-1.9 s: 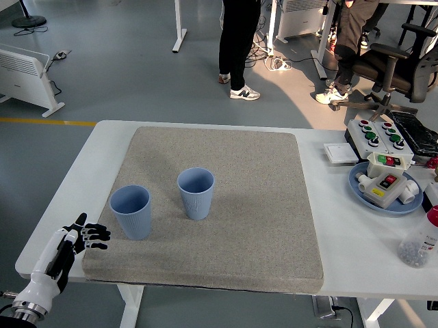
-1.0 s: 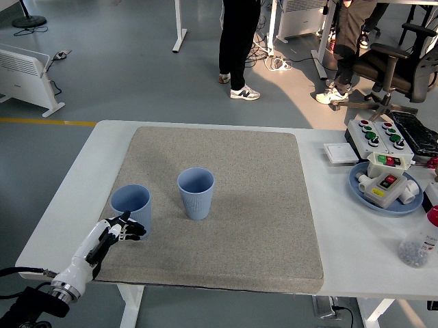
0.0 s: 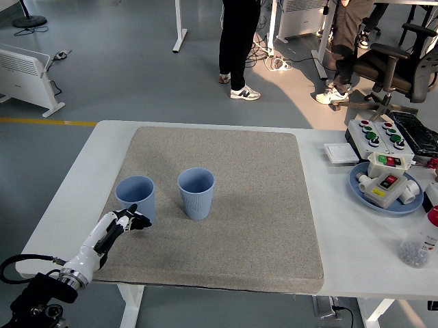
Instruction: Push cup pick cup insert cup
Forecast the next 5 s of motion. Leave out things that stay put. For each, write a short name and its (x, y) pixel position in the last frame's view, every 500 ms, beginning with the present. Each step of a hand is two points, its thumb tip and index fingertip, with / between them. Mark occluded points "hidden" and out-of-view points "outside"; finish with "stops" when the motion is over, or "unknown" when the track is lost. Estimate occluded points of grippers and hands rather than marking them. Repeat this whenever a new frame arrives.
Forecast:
blue ribbed cup: (136, 201) (140, 195) (141, 187) (143, 180) (142, 175) (142, 172) stops
black and white robot hand: (135, 206)/(149, 220) (142, 198)/(155, 212) (143, 190)/(157, 203) (149, 180)/(162, 193) (149, 174)/(162, 186) (147, 171)/(160, 184) (148, 158)/(158, 171) (173, 157)/(178, 151) (216, 200)/(224, 160) (203, 202)/(221, 165) (195, 204)/(211, 176)

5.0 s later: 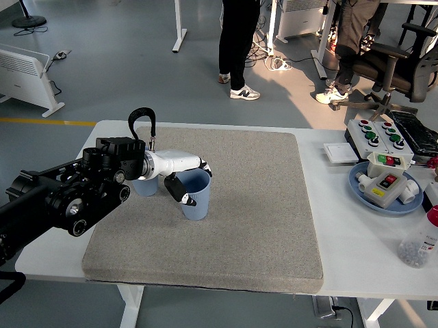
blue ribbed cup: (193, 193) (199, 179) (173, 144) (145, 132) (139, 138) (138, 142) (140, 158) (142, 163) stops
black and white robot hand: (195, 204)/(211, 176) (200, 190)/(218, 161) (175, 155)/(190, 125) (150, 143)/(161, 112) (144, 147)/(154, 117) (143, 151)/(153, 120) (150, 153)/(156, 121) (153, 149)/(154, 108) (122, 105)/(131, 83) (74, 101)/(95, 99) (58, 153)/(86, 153)

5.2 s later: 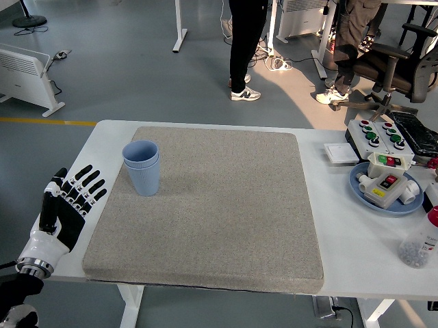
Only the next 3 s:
black and white robot hand: (64, 169)/(91, 166) (62, 178)/(86, 175) (62, 180)/(86, 177) (62, 180)/(86, 178) (64, 184)/(88, 182) stops

